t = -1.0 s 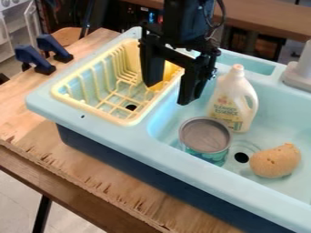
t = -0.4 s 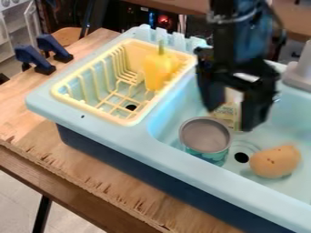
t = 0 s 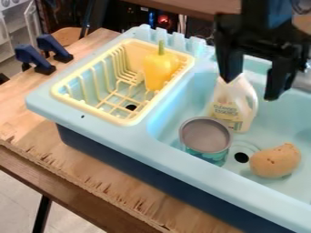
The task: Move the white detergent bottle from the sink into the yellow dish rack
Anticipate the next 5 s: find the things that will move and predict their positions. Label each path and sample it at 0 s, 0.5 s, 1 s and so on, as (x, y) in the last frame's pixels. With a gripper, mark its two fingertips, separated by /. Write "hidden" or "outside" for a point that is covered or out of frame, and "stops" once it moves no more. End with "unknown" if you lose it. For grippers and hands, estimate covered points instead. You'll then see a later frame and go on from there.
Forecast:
white detergent bottle: (233, 102) (233, 102) (233, 102) (233, 102) (233, 102) (231, 99) (233, 80) (195, 58) (142, 48) (109, 57) (115, 67)
black robot gripper: (229, 81)/(270, 100) (222, 71)/(263, 90) (200, 66)/(237, 79) (208, 71)/(240, 82) (217, 77)/(242, 85) (218, 76)/(237, 82) (215, 54)/(234, 59) (172, 26)/(189, 30) (118, 10)/(133, 15) (87, 23)/(100, 30) (94, 34)/(109, 42)

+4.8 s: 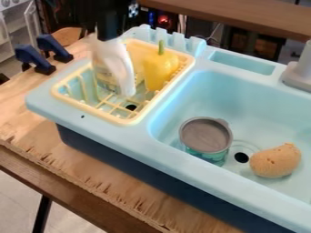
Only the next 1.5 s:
white detergent bottle: (113, 64) (119, 72) (125, 80) (130, 86)
black robot gripper: (91, 33)/(104, 41) (97, 34)/(116, 44) (104, 35)/(128, 47) (109, 36)/(137, 50)

